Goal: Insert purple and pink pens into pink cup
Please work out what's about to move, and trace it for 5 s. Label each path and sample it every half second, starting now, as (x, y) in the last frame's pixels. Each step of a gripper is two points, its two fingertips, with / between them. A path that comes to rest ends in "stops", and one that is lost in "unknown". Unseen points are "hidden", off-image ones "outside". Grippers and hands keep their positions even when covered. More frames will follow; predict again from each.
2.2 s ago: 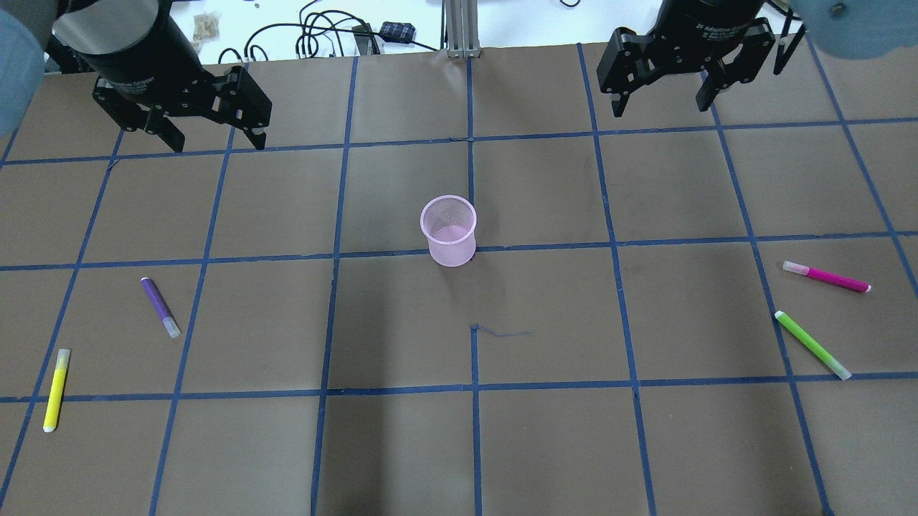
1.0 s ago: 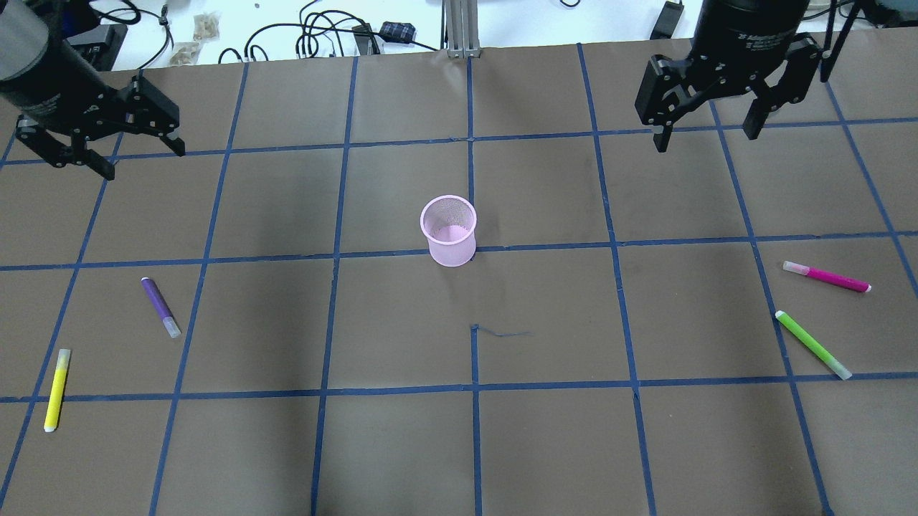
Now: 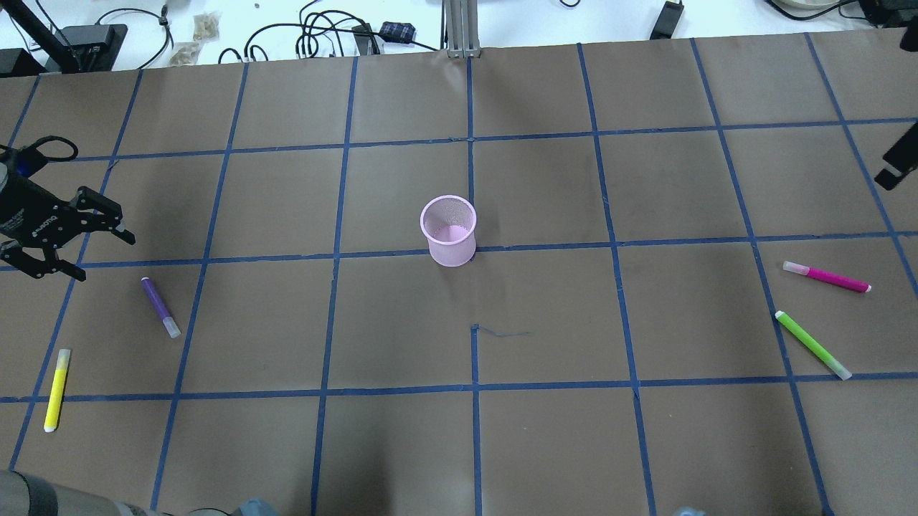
purple pen: (161, 307) (161, 307) (161, 307) (161, 307) (161, 301) (161, 293) (160, 284) (158, 276) (158, 271) (156, 267) (156, 257)
pink pen: (826, 277) (826, 277) (826, 277) (826, 277) (826, 277) (826, 277) (826, 277) (827, 277) (829, 273) (809, 252) (723, 207)
robot's left gripper: (88, 275)/(134, 242) (119, 289)/(159, 258) (131, 291)/(167, 260) (138, 294)/(170, 267) (152, 292)/(167, 280) (152, 287)/(159, 281) (146, 266)/(153, 260) (144, 260)/(151, 254) (145, 254)/(152, 249) (142, 249)/(150, 244) (142, 237)/(150, 231)
robot's right gripper: (887, 182)/outside (907, 249)/outside (892, 276)/(900, 231) (873, 296)/(865, 249) (858, 300)/(850, 255) (853, 294)/(845, 252) (849, 295)/(840, 256) (844, 292)/(837, 263) (842, 283)/(839, 271) (844, 256)/(842, 246) (748, 209)/(746, 199)

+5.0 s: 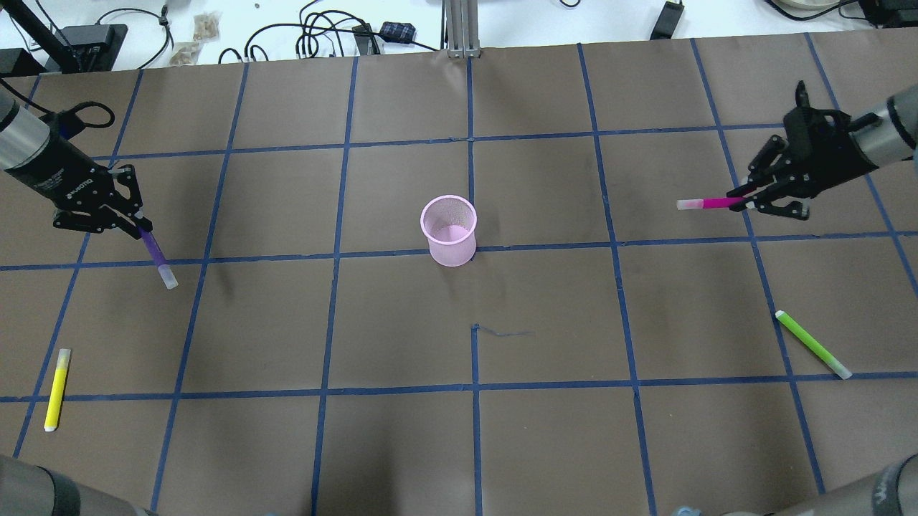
purple pen: (156, 257) (156, 247) (156, 238) (155, 236) (157, 233) (159, 230) (161, 224) (230, 195) (299, 169) (370, 168) (391, 185)
pink pen: (716, 204) (608, 191) (507, 179) (478, 176) hidden hidden hidden hidden (455, 231) stops
robot's left gripper: (142, 235)/(150, 229) (140, 219)/(148, 214) (141, 213)/(150, 207) (140, 211)/(149, 206) (139, 208)/(148, 203) (142, 204)/(151, 199) (143, 198)/(152, 192) (170, 180)/(179, 174) (275, 145)/(283, 139) (346, 154)/(353, 146) (372, 176)/(379, 169)
robot's right gripper: (735, 206)/(733, 197) (602, 189)/(602, 179) (528, 184)/(529, 175) (497, 181)/(499, 171) (489, 206)/(490, 195) (476, 226)/(477, 216) (471, 240)/(474, 208) (496, 214)/(506, 159) (572, 155)/(610, 105) (593, 145)/(659, 115) (598, 141)/(675, 128)

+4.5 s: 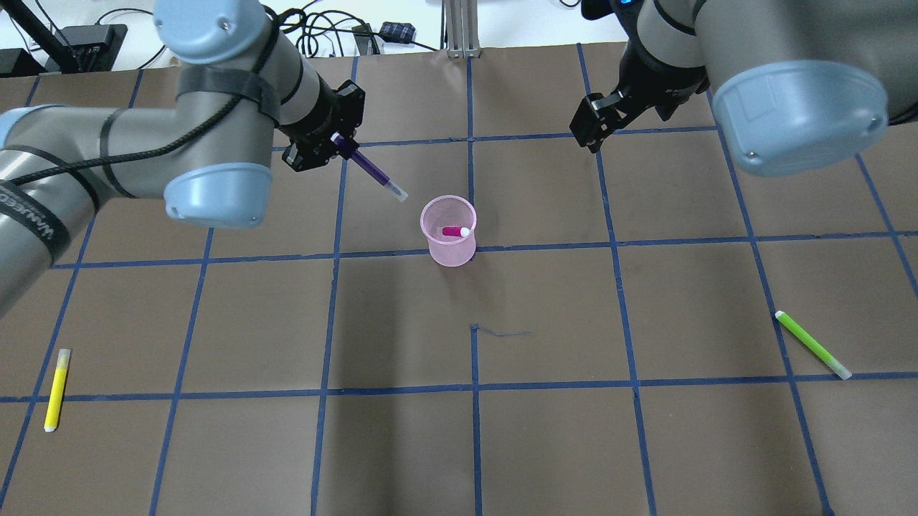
purple pen: (370, 168) (391, 185) (411, 201) (419, 199) (421, 206) (424, 212) (427, 217) (431, 217) (435, 220) (440, 226) (440, 226)
robot's left gripper: (346, 154)/(353, 146) (372, 176)/(379, 169) (384, 183)/(391, 175) (393, 184)/(399, 176) (402, 190)/(409, 182) (401, 191)/(408, 183) (398, 195)/(405, 188) (402, 196)/(408, 189) (406, 198)/(413, 190) (401, 201)/(419, 181) (334, 174)/(377, 139)
robot's right gripper: (593, 145)/(659, 115) (598, 141)/(675, 128) stops

